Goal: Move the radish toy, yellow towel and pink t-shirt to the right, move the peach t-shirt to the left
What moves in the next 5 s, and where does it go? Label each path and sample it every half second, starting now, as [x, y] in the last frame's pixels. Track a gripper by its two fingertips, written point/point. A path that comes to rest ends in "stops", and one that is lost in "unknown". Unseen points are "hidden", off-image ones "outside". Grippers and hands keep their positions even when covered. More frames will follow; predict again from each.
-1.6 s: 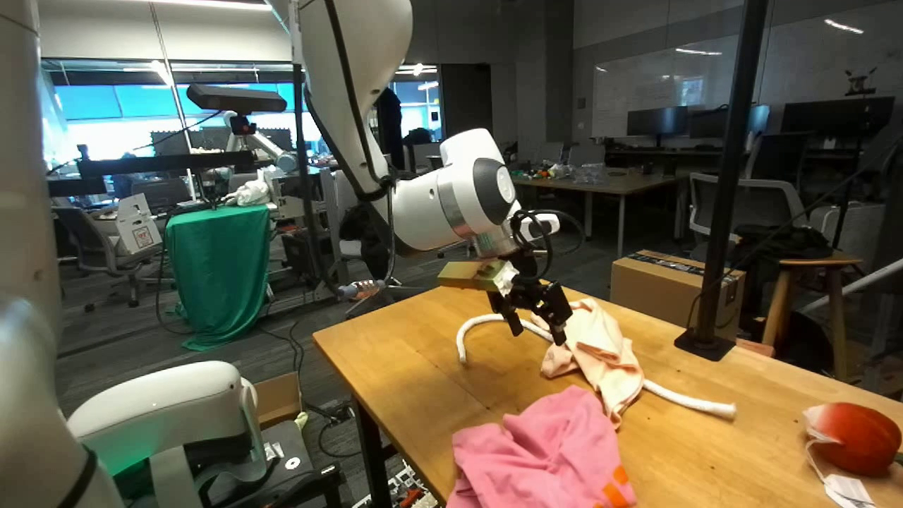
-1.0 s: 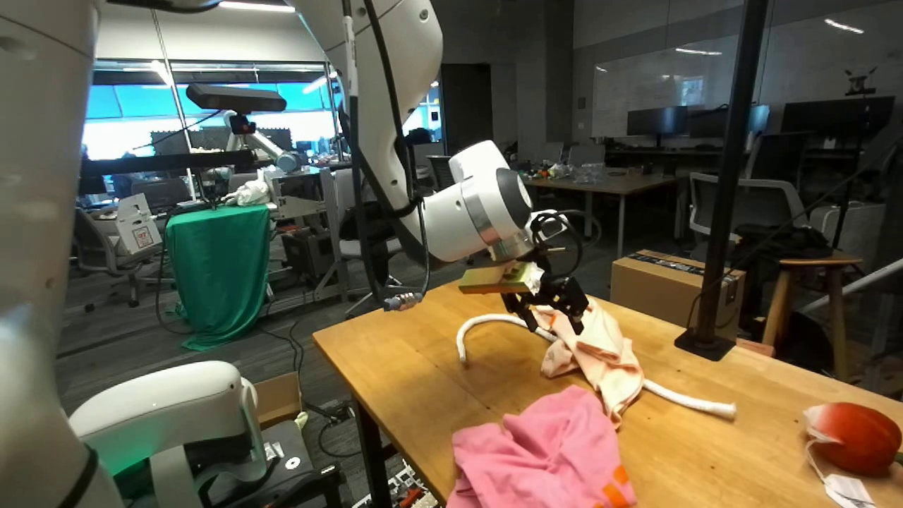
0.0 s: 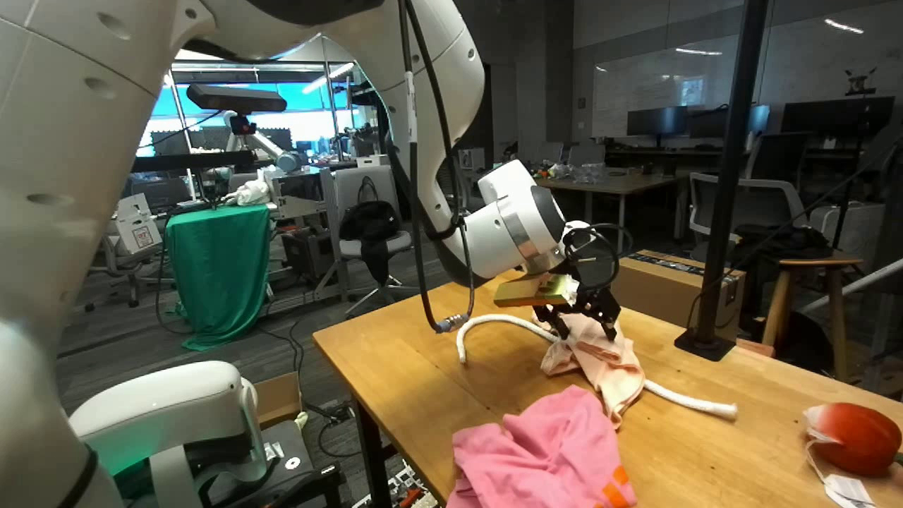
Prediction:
peach t-shirt: [597, 354] [603, 355] [610, 355] [615, 350] [608, 320] [582, 301] [546, 295] [508, 311] [491, 329] [508, 319] [534, 284]
white rope: [586, 357] [588, 357] [591, 357] [593, 357] [593, 357] [593, 357] [593, 357] [593, 357] [591, 357] [597, 358] [604, 360]
gripper: [610, 335]/[567, 336] [617, 341]/[581, 340] [603, 340]/[591, 340] [604, 330]/[599, 330] [601, 293]/[596, 293] [578, 263]/[573, 263] [540, 263]/[536, 263] [502, 285]/[498, 284] [469, 322]/[465, 321] [497, 305]/[493, 304] [544, 246]/[540, 246]

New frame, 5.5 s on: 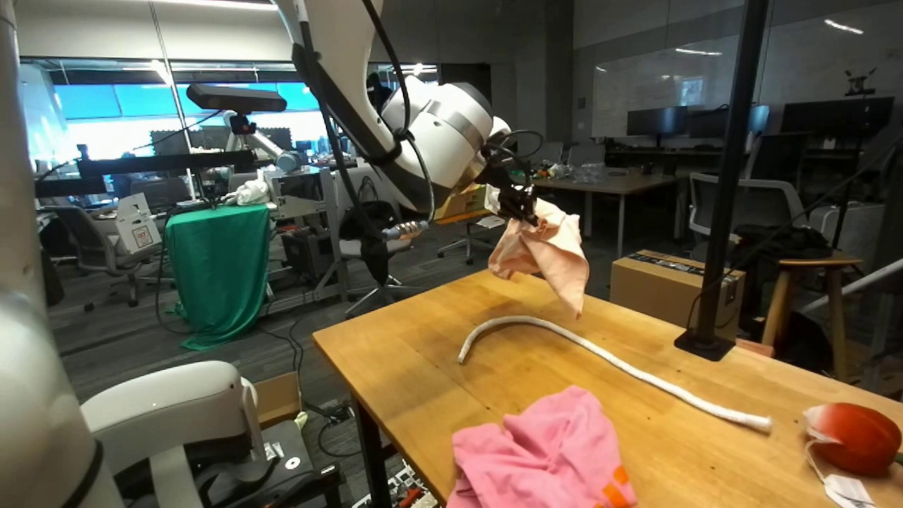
peach t-shirt: [543, 251] [528, 250] [519, 255] [521, 259] [483, 270] [445, 283] [418, 289] [401, 293] [394, 291] [388, 289] [383, 298]
gripper: [536, 222]/[532, 223] [520, 223]/[516, 224] [514, 227]/[511, 228] [519, 225]/[515, 226] [491, 229]/[486, 230] [459, 241]/[454, 241] [434, 256]/[429, 255] [418, 259]/[413, 258] [411, 253]/[407, 251] [406, 256]/[402, 253] [399, 261]/[396, 258]

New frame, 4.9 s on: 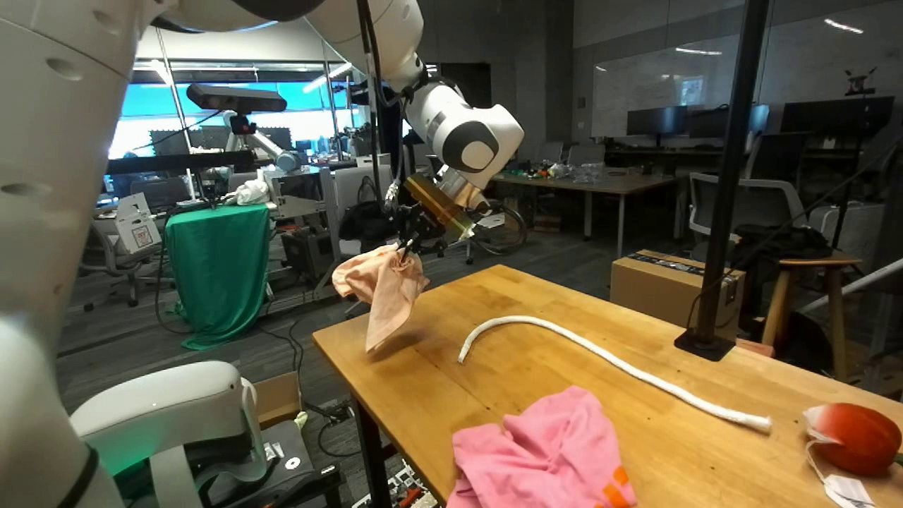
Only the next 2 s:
peach t-shirt: [382, 288] [385, 325] stops
gripper: [401, 260]/[397, 257] [399, 266]/[388, 255] [415, 277]/[388, 252] [453, 290]/[419, 267] [467, 286]/[430, 265]

